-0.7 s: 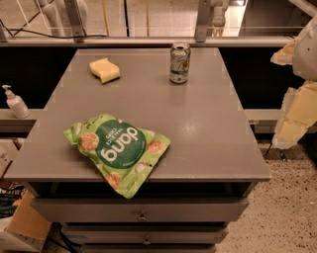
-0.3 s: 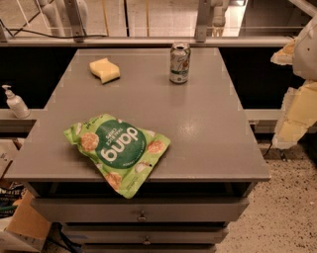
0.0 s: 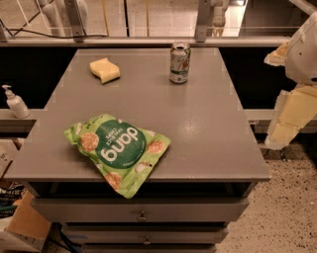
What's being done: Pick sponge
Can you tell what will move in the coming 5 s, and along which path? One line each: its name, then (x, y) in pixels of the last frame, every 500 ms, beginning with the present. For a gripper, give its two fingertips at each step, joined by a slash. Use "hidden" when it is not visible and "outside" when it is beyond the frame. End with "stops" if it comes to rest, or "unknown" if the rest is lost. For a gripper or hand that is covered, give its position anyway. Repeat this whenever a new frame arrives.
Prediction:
robot gripper: (272, 147)/(266, 60) (241, 137)/(239, 59) (209, 124)/(212, 54) (181, 113)/(188, 49) (172, 110)/(180, 47) (155, 104)/(163, 45) (137, 98)/(148, 43) (122, 92)/(135, 44) (115, 92)/(129, 47) (110, 90)/(124, 49) (108, 85)/(119, 54)

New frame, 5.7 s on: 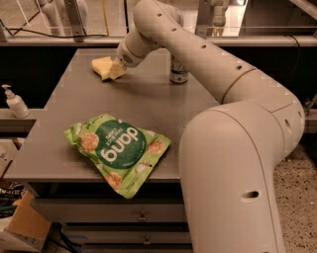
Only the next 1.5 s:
yellow sponge: (106, 68) (103, 58) (100, 47) (98, 40)
robot gripper: (106, 77)/(112, 63) (103, 66)/(109, 53) (101, 55)/(106, 42) (99, 48)/(105, 36)

